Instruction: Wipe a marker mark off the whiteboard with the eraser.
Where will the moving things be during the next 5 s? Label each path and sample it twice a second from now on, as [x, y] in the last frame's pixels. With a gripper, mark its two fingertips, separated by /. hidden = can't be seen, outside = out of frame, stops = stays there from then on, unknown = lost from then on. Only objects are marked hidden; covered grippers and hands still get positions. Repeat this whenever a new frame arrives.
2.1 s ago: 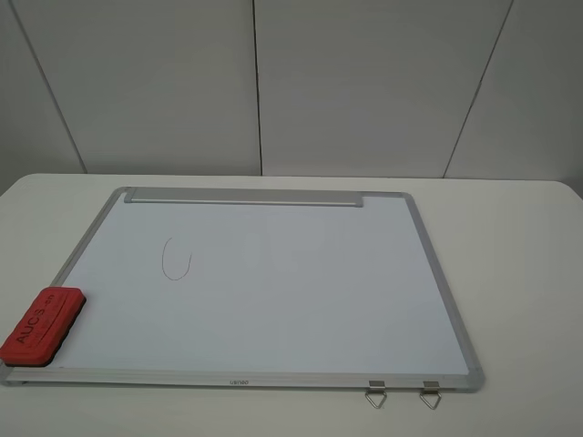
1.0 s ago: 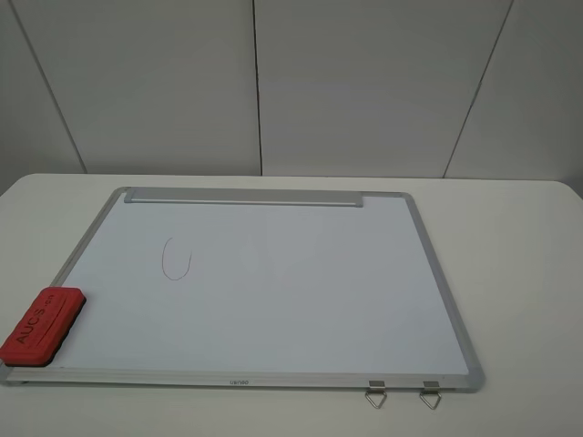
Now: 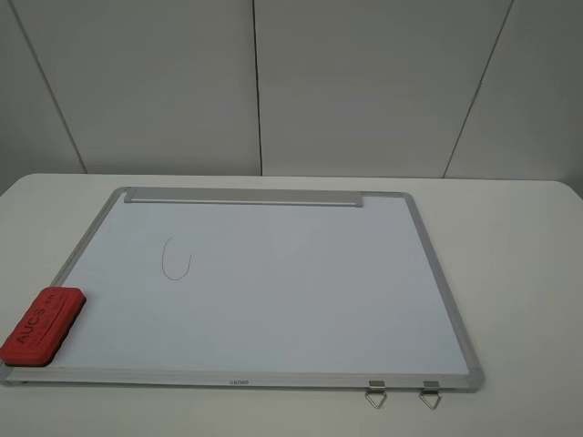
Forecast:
red whiteboard eraser: [43, 327] [43, 327] [43, 327] [43, 327] [43, 327] [43, 327] [43, 327] [44, 328] [42, 317] [39, 303] [62, 266]
black robot gripper: outside outside [4, 305]/[0, 302] [24, 312]/[0, 309] [59, 322]/[0, 318] [67, 322]/[1, 319] [75, 334]/[10, 331] [71, 331]/[18, 328] [68, 320]/[17, 316] [65, 306]/[13, 302] [86, 270]/[39, 263]

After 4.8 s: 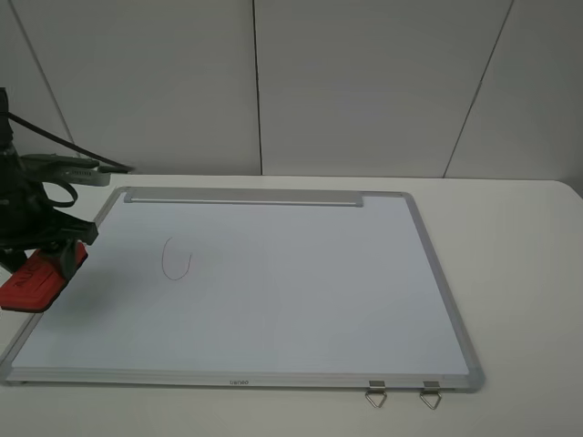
red whiteboard eraser: [43, 275] [104, 247] [146, 232] [159, 237] [172, 243] [181, 250] [183, 261] [186, 271] [177, 270] [161, 259] [149, 250]
black robot gripper: [68, 279]/[17, 272] [124, 252]/[85, 243] [162, 238]/[130, 226] [174, 244]/[144, 230] [186, 249]/[158, 234] [194, 257]/[167, 240] [196, 268]/[169, 250] [198, 279]/[171, 260] [190, 278]/[163, 259] [174, 268]/[146, 250] [162, 260]/[134, 241]

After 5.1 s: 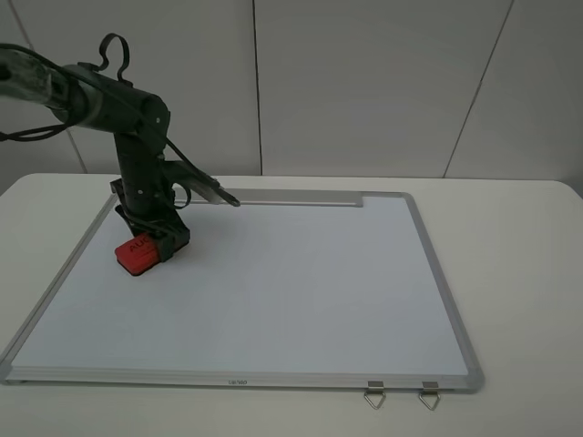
red whiteboard eraser: [151, 250] [191, 265] [189, 270] [132, 269] [58, 317] [52, 315] [46, 325] stops
black robot gripper: [165, 261]/[137, 241] [203, 277]/[177, 256] [204, 280]/[174, 260] [151, 278]/[112, 264] [86, 320]/[35, 315] [79, 318]/[29, 313] [74, 330]/[22, 325] [76, 330]/[21, 328] [78, 330]/[16, 328] [71, 310]/[9, 307] [58, 298]/[0, 295]

